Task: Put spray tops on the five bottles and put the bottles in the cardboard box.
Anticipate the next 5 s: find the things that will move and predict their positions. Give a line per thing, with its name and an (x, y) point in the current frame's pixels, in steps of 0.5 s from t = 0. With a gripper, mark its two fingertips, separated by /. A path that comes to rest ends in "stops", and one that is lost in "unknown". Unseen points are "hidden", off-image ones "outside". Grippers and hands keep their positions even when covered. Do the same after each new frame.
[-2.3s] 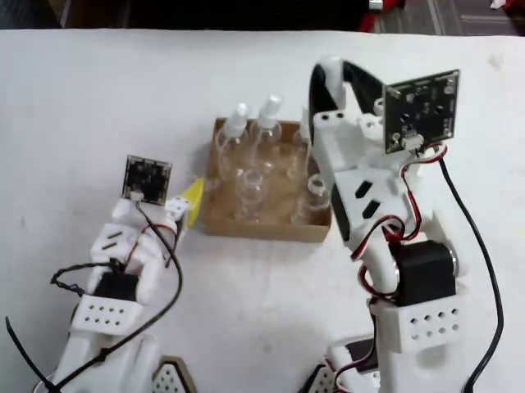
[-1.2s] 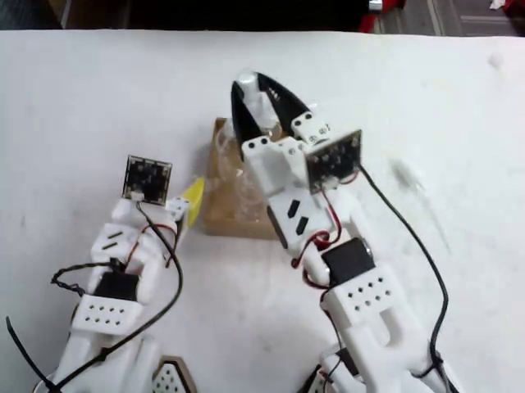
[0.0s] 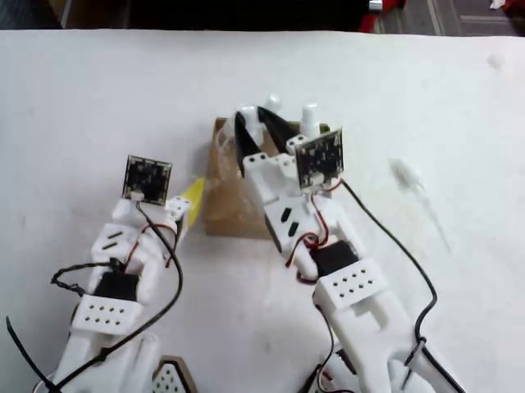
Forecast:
white spray top: (253, 127) (256, 146) (257, 153) (257, 155) (258, 156) (264, 167) (265, 170) stops
right gripper: (238, 112)/(258, 107) (242, 133)/(261, 127) (244, 142)/(262, 136) (244, 143)/(262, 138) (244, 145)/(263, 140) (249, 151)/(270, 142) (249, 151)/(286, 139) (318, 125)/(363, 124) (388, 100)/(439, 110) (415, 149)/(453, 151) (402, 167)/(430, 170)

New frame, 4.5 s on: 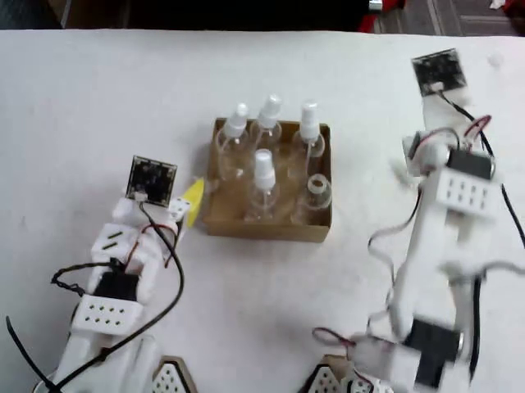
white spray top: (415, 185) hidden hidden hidden hidden hidden hidden hidden (352, 108) (336, 97) (328, 99)
right gripper: (415, 149)/(453, 151) (402, 167)/(430, 170) (400, 169)/(422, 170) (404, 162)/(421, 164) (417, 131)/(435, 133) (419, 84)/(441, 84) (390, 87)/(414, 84) (361, 90)/(387, 84) (337, 87)/(365, 80) (321, 78)/(347, 71) (312, 82)/(336, 73)

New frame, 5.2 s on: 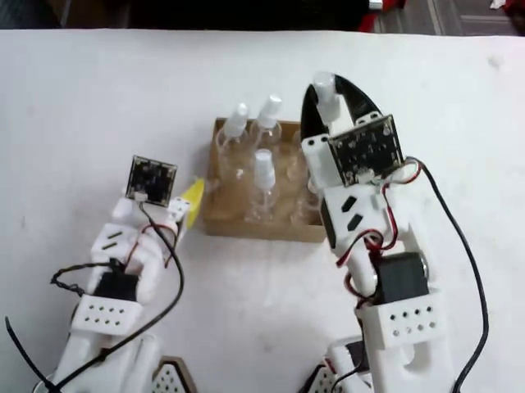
white spray top: (327, 101) (322, 111) (314, 132) (312, 153) (313, 165) (317, 174) (319, 178) (319, 179) hidden hidden (317, 180)
right gripper: (311, 84)/(335, 75) (306, 97)/(327, 88) (300, 119)/(321, 112) (298, 136)/(317, 131) (299, 150)/(318, 145) (304, 158)/(327, 151) (306, 161)/(334, 151) (312, 153)/(345, 142) (333, 168)/(366, 156) (366, 232)/(387, 224) (399, 297)/(409, 292)

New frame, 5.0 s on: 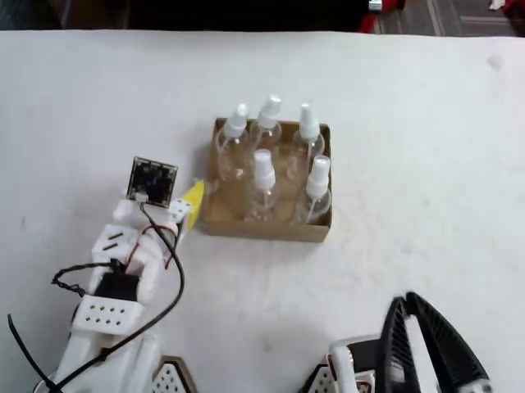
left gripper: (196, 179)/(203, 180) (196, 179)/(203, 180) (196, 179)/(203, 180) (171, 166)/(177, 166) (134, 168)/(140, 168) (92, 190)/(98, 191) (108, 206)/(114, 206) (136, 241)/(143, 242) (141, 262)/(148, 263) stops
right gripper: (399, 297)/(409, 292) (341, 234)/(349, 233) (314, 236)/(322, 235) (315, 240)/(322, 240) (325, 242)/(332, 241) (347, 241)/(353, 239) (347, 243)/(354, 241) (343, 246)/(350, 243) (331, 250)/(338, 247) (321, 272)/(327, 269) (325, 272)/(331, 269)

